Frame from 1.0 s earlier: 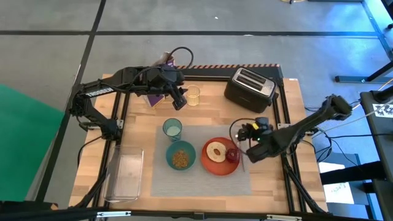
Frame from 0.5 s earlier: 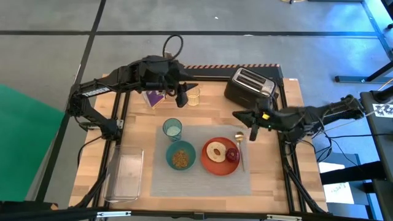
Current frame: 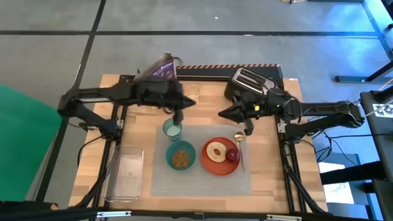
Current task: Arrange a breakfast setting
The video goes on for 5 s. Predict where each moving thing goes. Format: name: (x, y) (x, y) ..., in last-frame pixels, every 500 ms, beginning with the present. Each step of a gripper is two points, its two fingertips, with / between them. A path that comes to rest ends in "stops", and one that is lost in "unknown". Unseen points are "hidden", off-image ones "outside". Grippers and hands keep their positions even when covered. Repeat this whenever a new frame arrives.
robot's left gripper: (197, 105)/(197, 105) (166, 112)/(166, 112) (151, 115)/(151, 115) (150, 118)/(150, 118) (153, 119)/(153, 119) (155, 121)/(155, 121) (155, 124)/(155, 124) (155, 125)/(155, 125) (154, 125)/(154, 125) (156, 128)/(156, 128) (156, 133)/(156, 133)
robot's right gripper: (219, 114)/(219, 114) (237, 107)/(237, 107) (247, 110)/(247, 110) (243, 119)/(243, 119) (245, 122)/(245, 122) (249, 119)/(249, 119) (248, 122)/(248, 122) (249, 132)/(249, 132) (250, 131)/(250, 131) (248, 131)/(248, 131) (248, 127)/(248, 127)

